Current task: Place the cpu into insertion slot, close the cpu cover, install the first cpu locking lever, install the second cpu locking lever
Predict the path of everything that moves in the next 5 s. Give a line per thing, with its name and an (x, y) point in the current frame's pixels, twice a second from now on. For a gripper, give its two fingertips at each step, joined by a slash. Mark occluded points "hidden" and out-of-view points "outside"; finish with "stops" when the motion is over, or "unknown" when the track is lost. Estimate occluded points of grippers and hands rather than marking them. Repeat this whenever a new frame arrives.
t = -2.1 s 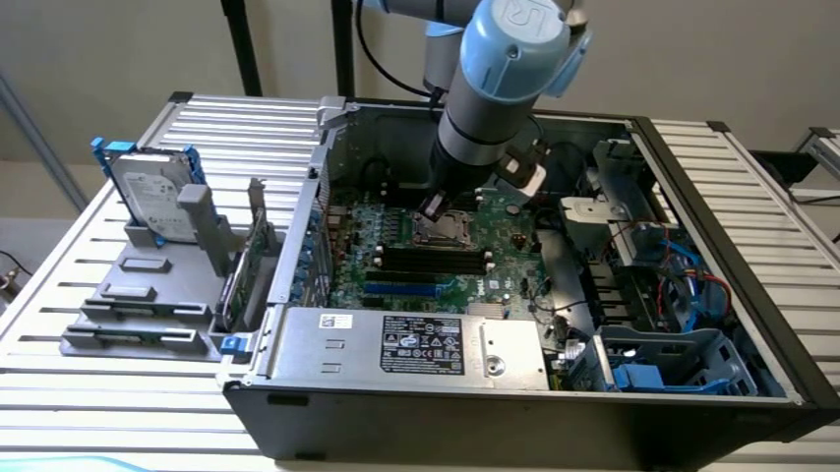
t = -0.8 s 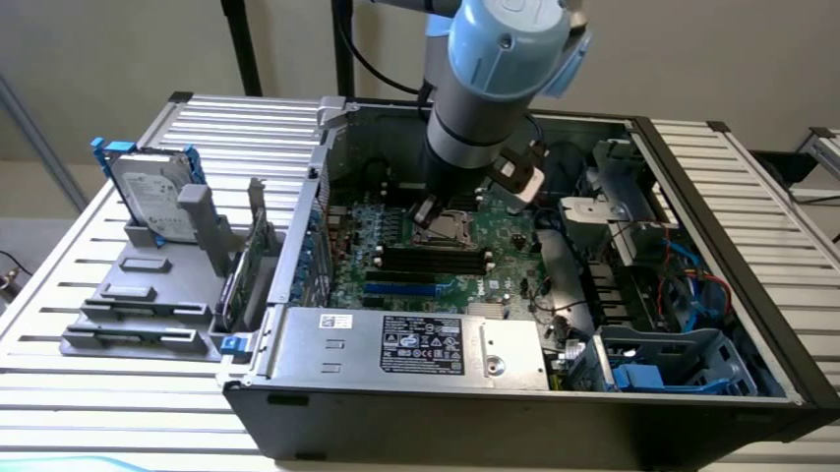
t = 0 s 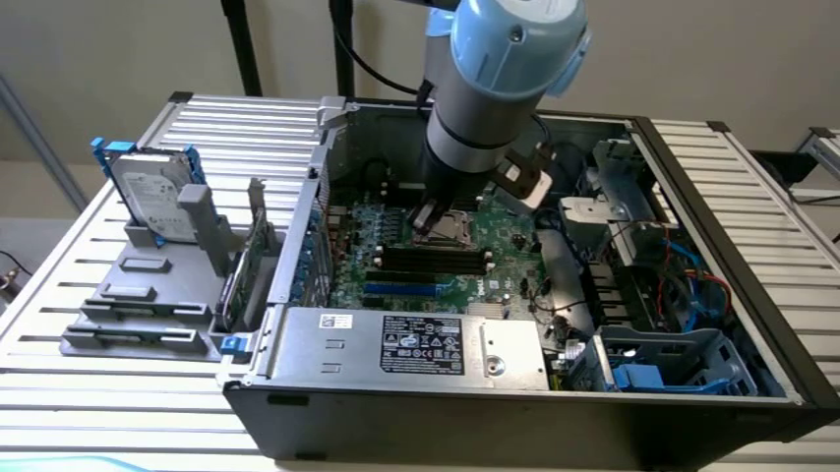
gripper: (432, 221)/(432, 220) (424, 223)/(424, 223) (422, 224)/(422, 224) (420, 227)/(420, 227) (419, 230)/(419, 230) (417, 233)/(417, 232) (414, 236)/(414, 235) (411, 237)/(411, 237) stops

